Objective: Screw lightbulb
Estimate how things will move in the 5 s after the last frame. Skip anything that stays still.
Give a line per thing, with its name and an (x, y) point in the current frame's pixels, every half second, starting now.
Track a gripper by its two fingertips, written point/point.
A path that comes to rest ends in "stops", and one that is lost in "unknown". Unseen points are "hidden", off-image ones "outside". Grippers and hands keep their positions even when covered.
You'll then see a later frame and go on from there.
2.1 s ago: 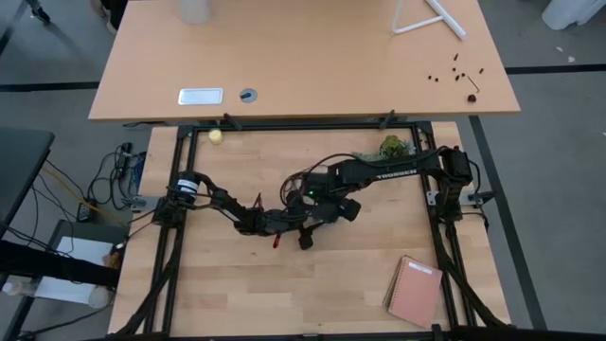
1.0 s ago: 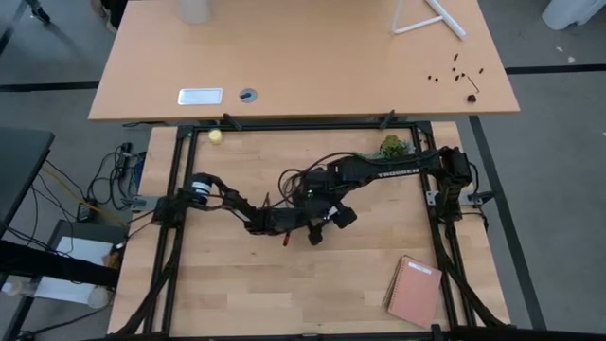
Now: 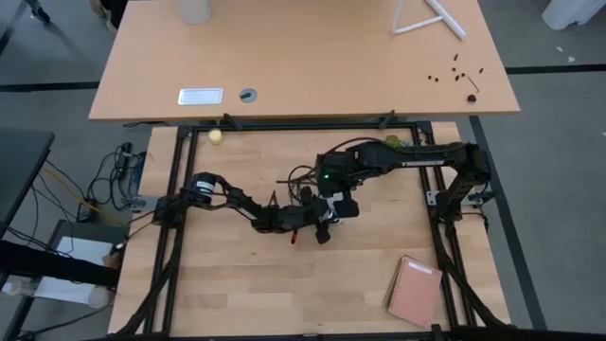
robot's right gripper: (334, 205)/(330, 182) (335, 211)/(336, 188) (331, 209)/(336, 188) (330, 207)/(334, 191) (335, 214)/(329, 198) (340, 209)/(326, 200) (341, 214)/(327, 199) (333, 216)/(337, 195) (329, 210)/(339, 192) (331, 213)/(333, 198) (336, 212)/(324, 203)

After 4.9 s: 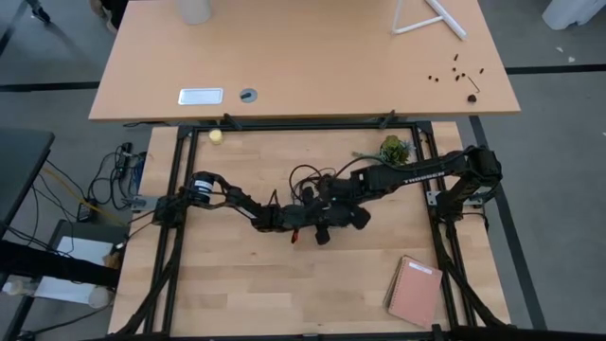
robot's right gripper: (336, 214)/(324, 201) (334, 223)/(320, 205) (327, 212)/(334, 191) (332, 213)/(343, 195) (332, 211)/(337, 196) (339, 216)/(329, 201) (341, 213)/(327, 203) (339, 214)/(324, 201) (343, 212)/(330, 197) (341, 213)/(332, 198) (349, 206)/(343, 190)

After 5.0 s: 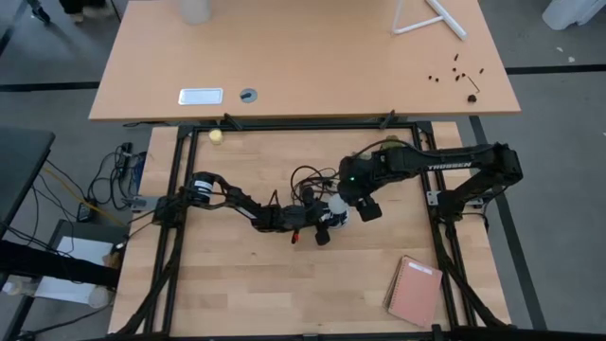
robot's right gripper: (349, 206)/(343, 190) (352, 202)/(348, 186) (356, 214)/(354, 198) (340, 218)/(341, 202) (333, 214)/(335, 199) (341, 208)/(344, 194) (347, 216)/(348, 201) (341, 202)/(345, 188) (342, 213)/(343, 199) (345, 192)/(348, 178) (348, 206)/(350, 191)

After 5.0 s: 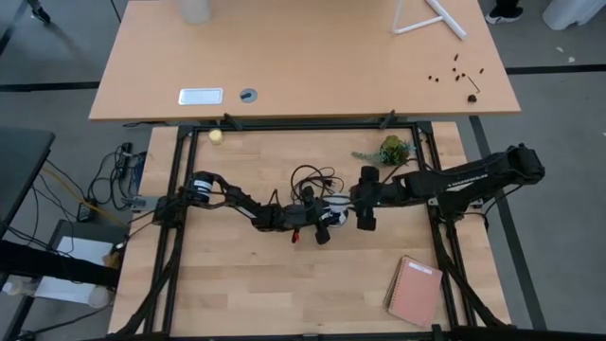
white lightbulb: (338, 204) (336, 203) (337, 203) (334, 199) (340, 179) (359, 154) (362, 151) (363, 151) hidden (367, 158) (360, 167)
robot's left gripper: (335, 208)/(338, 217) (335, 208)/(339, 217) (335, 208)/(339, 217) (335, 208)/(339, 217) (335, 208)/(339, 217) (330, 203)/(335, 213) (325, 202)/(331, 214) (324, 201)/(329, 215) (316, 206)/(321, 220) (311, 201)/(317, 216) (310, 203)/(316, 218)
robot's right gripper: (348, 206)/(350, 191) (340, 214)/(342, 197) (348, 197)/(352, 180) (337, 214)/(338, 197) (351, 201)/(354, 185) (347, 186)/(355, 172) (350, 174)/(361, 164) (344, 174)/(354, 163) (354, 165)/(365, 156) (352, 155)/(363, 145) (353, 164)/(365, 155)

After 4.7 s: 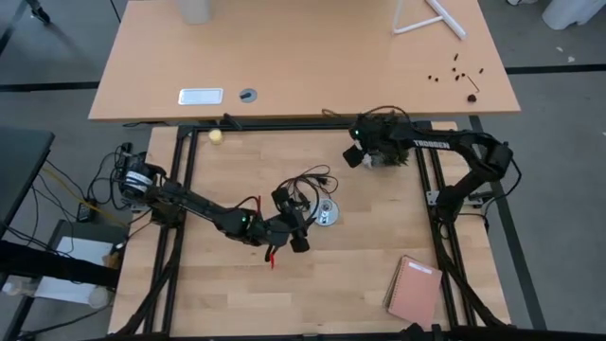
white lightbulb: (367, 158) (355, 173) (345, 186) (349, 185) (350, 180) (350, 180) (350, 181) (350, 183) (349, 184) (350, 181) (352, 178)
robot's left gripper: (311, 203)/(317, 217) (310, 203)/(316, 218) (311, 209)/(316, 224) (296, 212)/(301, 224) (268, 227)/(267, 240) (248, 233)/(244, 242) (243, 243)/(242, 245) (243, 247)/(243, 247) (244, 242)/(244, 243) stops
robot's right gripper: (354, 152)/(366, 144) (348, 175)/(359, 166) (341, 193)/(350, 181) (343, 210)/(350, 195) (360, 229)/(359, 212) (375, 235)/(370, 220) (381, 237)/(375, 224) (384, 238)/(378, 227) (380, 228)/(379, 227) stops

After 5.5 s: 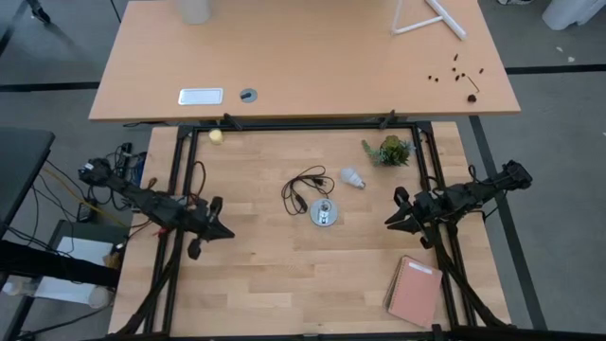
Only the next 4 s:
robot's left gripper: (234, 237)/(234, 237) (231, 227)/(231, 227) (234, 220)/(233, 221) stops

